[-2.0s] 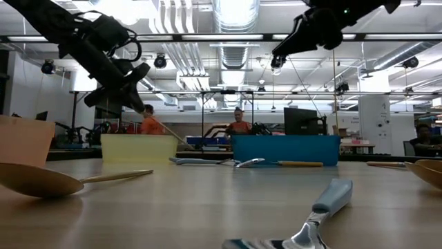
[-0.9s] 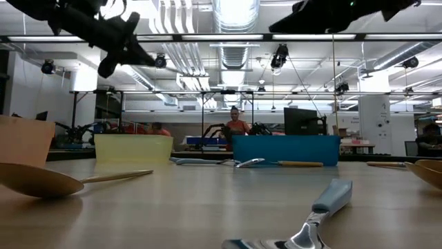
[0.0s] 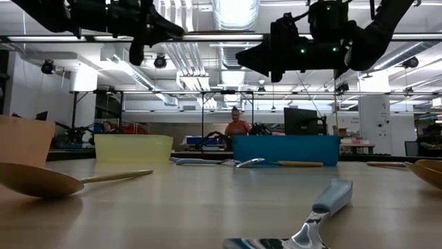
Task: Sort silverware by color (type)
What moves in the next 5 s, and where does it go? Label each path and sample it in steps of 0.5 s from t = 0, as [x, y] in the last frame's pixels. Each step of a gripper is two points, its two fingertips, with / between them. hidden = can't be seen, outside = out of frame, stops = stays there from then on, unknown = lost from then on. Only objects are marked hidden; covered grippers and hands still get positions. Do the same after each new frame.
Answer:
gold spoon: [207, 33] [219, 48] [221, 45] [222, 46] [222, 46] [222, 47] [222, 47] [221, 48] [221, 52] [221, 56] [222, 64]
robot's left gripper: [181, 34]/[181, 33] [193, 47]/[194, 47] [197, 47]/[198, 46] [199, 46]/[199, 45] [199, 47]/[199, 46] [199, 47]/[199, 46] [199, 46]/[199, 46] [199, 47]/[199, 46] [197, 51]/[201, 42] [193, 60]/[201, 48] [185, 62]/[194, 52]
robot's right gripper: [235, 57]/[237, 62] [243, 45]/[245, 51] [245, 46]/[246, 51] [245, 47]/[246, 50] [245, 49]/[245, 49] [245, 47]/[246, 51] [245, 48]/[246, 51] [245, 50]/[245, 50] [245, 54]/[245, 54] [246, 57]/[246, 57] [246, 60]/[246, 61]

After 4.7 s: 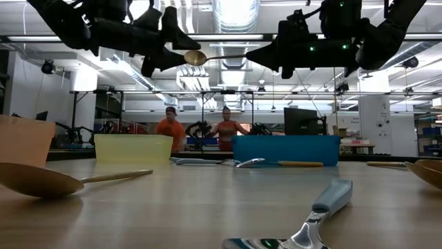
gold spoon: [221, 57] [222, 68] [220, 81] [220, 81] [220, 81] [220, 81] [220, 81] [220, 81] [221, 84] [214, 86] [189, 96]
robot's left gripper: [191, 60]/[199, 49] [187, 59]/[195, 49] [214, 41]/[222, 38] [224, 65]/[233, 74] [226, 74]/[233, 84] [228, 71]/[236, 82] [229, 72]/[235, 80] [230, 75]/[233, 79] [234, 80]/[234, 80] [228, 83]/[228, 83] [188, 98]/[188, 98]
robot's right gripper: [246, 57]/[246, 57] [247, 63]/[247, 63] [242, 74]/[242, 74] [242, 74]/[242, 74] [242, 74]/[242, 74] [242, 74]/[242, 74] [242, 75]/[242, 75] [242, 74]/[242, 74] [242, 74]/[242, 74] [242, 76]/[245, 78] [244, 79]/[247, 80]

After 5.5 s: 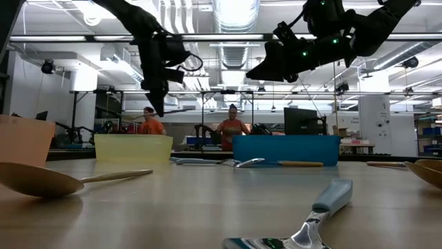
gold spoon: [156, 114] [151, 124] [146, 132] [138, 149] [138, 154] [133, 158] stops
robot's left gripper: [160, 116]/[160, 116] [158, 126]/[158, 126] [156, 132]/[156, 132] [147, 140]/[147, 140] [150, 142]/[150, 142] [148, 135]/[148, 136] [169, 92]/[170, 92] [164, 41]/[164, 39] [157, 29]/[157, 28] [159, 36]/[159, 35] [160, 38]/[160, 37]
robot's right gripper: [246, 76]/[250, 78] [248, 80]/[251, 81] [248, 80]/[251, 81] [248, 80]/[251, 81] [248, 80]/[251, 81] [249, 83]/[253, 84] [254, 99]/[258, 100] [275, 125]/[280, 127] [278, 104]/[283, 108] [321, 113]/[327, 117] [373, 117]/[379, 119]

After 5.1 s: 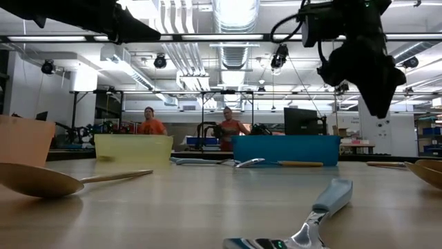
robot's left gripper: [160, 38]/[160, 37] [160, 38]/[160, 37] [161, 39]/[161, 38] [161, 39]/[161, 38] [162, 39]/[162, 38] [162, 39]/[162, 39] [162, 38]/[162, 38] [162, 38]/[162, 37] [163, 39]/[164, 38] [181, 77]/[182, 75] [209, 110]/[210, 110]
robot's right gripper: [379, 115]/[384, 117] [384, 114]/[388, 116] [313, 102]/[318, 107] [280, 113]/[284, 118] [242, 111]/[244, 112] [252, 125]/[251, 124] [207, 104]/[208, 104] [236, 113]/[236, 113] [243, 94]/[244, 94] [240, 66]/[241, 67] [257, 41]/[257, 42]

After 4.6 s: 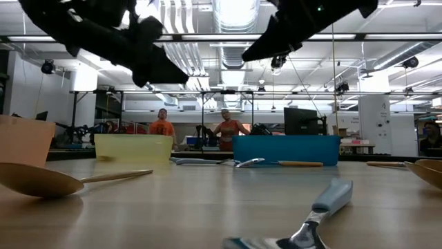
robot's left gripper: [187, 82]/[188, 81] [211, 119]/[212, 119] [222, 140]/[223, 141] [217, 143]/[218, 144] [216, 143]/[217, 144] [215, 143]/[216, 144] [215, 142]/[218, 144] [216, 140]/[219, 143] [216, 140]/[219, 143] [214, 143]/[217, 145] [211, 145]/[214, 148]
robot's right gripper: [243, 58]/[243, 59] [261, 45]/[260, 45] [277, 73]/[276, 73] [282, 42]/[281, 43] [281, 50]/[280, 50] stops

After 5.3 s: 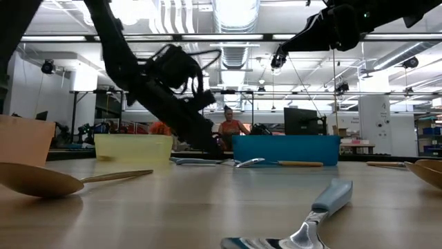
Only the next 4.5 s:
gray-handled spoon: [209, 162] [209, 162] [208, 163] [212, 124] [225, 63] [223, 23] [240, 19] [253, 39] [257, 45] [258, 45]
robot's left gripper: [217, 152]/[221, 155] [219, 164]/[222, 167] [217, 170]/[217, 170] [216, 138]/[216, 138] [238, 54]/[238, 53] [241, 1]/[241, 1] outside [255, 17]/[255, 17] [256, 24]/[256, 24] [256, 28]/[256, 26]
robot's right gripper: [281, 50]/[280, 50] [281, 51]/[280, 51] [281, 51]/[280, 51] [281, 52]/[280, 51] [282, 44]/[280, 45] [282, 13]/[279, 16] [276, 3]/[268, 10] outside/[248, 8] [248, 9]/[248, 9] [248, 9]/[248, 9]

